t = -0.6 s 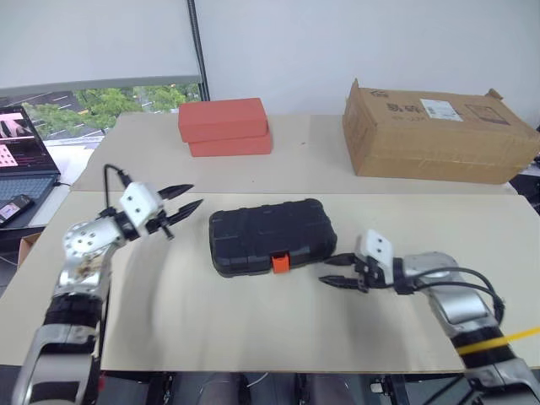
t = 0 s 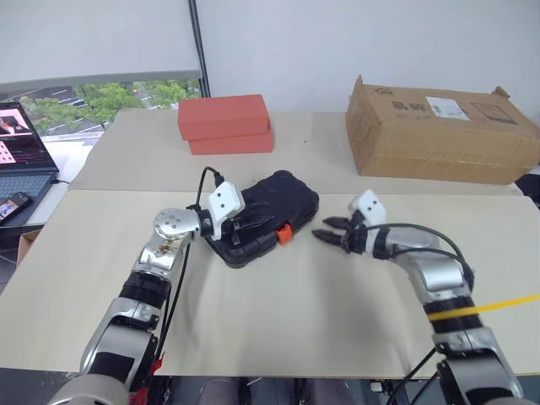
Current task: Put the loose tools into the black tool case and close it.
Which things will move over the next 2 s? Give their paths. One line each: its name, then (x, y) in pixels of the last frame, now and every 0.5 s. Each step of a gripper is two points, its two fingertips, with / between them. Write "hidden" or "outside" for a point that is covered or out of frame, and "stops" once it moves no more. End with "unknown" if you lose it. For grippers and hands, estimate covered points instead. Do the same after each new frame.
left gripper: (269, 203)/(274, 217) (270, 203)/(276, 217) (260, 208)/(268, 222) (207, 231)/(226, 248) (175, 255)/(200, 273)
right gripper: (322, 221)/(311, 232) (294, 231)/(288, 236) (284, 238)/(281, 241) (319, 245)/(316, 250) (348, 247)/(340, 258)

